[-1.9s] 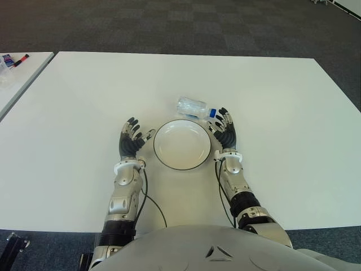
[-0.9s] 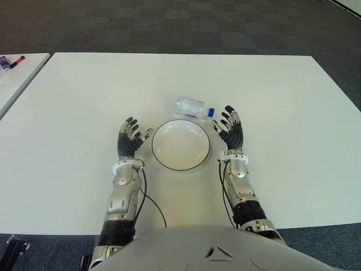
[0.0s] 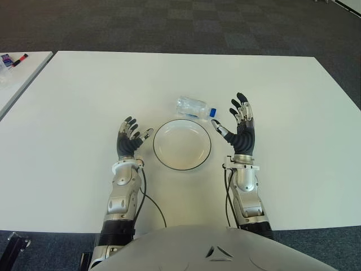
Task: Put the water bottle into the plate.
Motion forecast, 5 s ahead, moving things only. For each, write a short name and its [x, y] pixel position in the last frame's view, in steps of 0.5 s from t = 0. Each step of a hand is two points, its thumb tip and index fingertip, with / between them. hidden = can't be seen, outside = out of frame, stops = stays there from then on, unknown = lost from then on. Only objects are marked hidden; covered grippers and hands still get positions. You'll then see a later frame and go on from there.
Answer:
right robot hand: [212, 120]/[238, 93] [212, 120]/[239, 91] [211, 120]/[237, 91] [211, 123]/[234, 94] [215, 119]/[240, 90] [217, 119]/[243, 84] [216, 127]/[238, 83] [216, 126]/[239, 80] [215, 124]/[238, 76] [211, 107]/[230, 65] [204, 102]/[217, 63]

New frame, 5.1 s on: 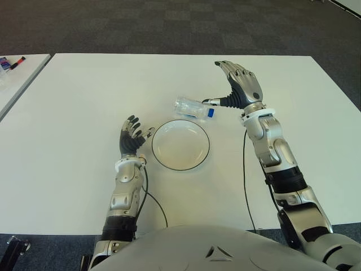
right robot hand: [202, 102]/[215, 63] [199, 98]/[210, 61] [195, 96]/[203, 61] [190, 94]/[195, 61] [190, 96]/[193, 64] [191, 98]/[194, 67] [192, 100]/[195, 71] [193, 105]/[196, 76] [193, 107]/[195, 80] [192, 110]/[194, 83] [192, 111]/[195, 85]

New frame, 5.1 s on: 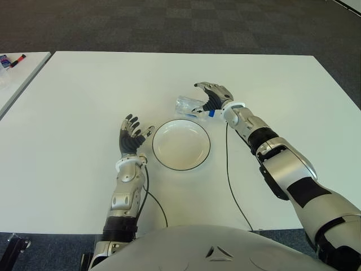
right robot hand: [192, 111]/[195, 85] [192, 112]/[195, 87] [192, 113]/[194, 88] [191, 117]/[192, 93] [190, 121]/[190, 97] [188, 125]/[188, 99] [188, 127]/[187, 102] stops

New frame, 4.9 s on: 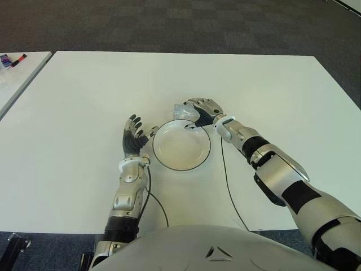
right robot hand: [185, 127]/[184, 103] [186, 126]/[184, 102] [187, 125]/[186, 101] [189, 119]/[189, 94] [190, 116]/[190, 91] [190, 115]/[191, 89] [191, 113]/[191, 87] [193, 113]/[194, 88] [195, 115]/[194, 88] [197, 117]/[195, 89] [198, 118]/[195, 89]

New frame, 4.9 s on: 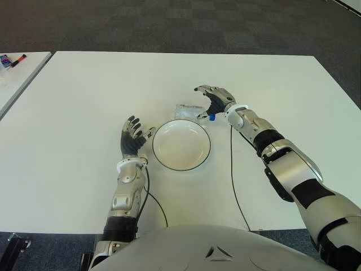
right robot hand: [197, 117]/[195, 89] [199, 118]/[195, 89] [199, 119]/[195, 90] [200, 120]/[196, 92] [200, 121]/[196, 93] [201, 124]/[196, 97] [201, 125]/[196, 100] [201, 126]/[197, 100] [200, 125]/[196, 99] [199, 124]/[195, 99] [198, 123]/[194, 100]

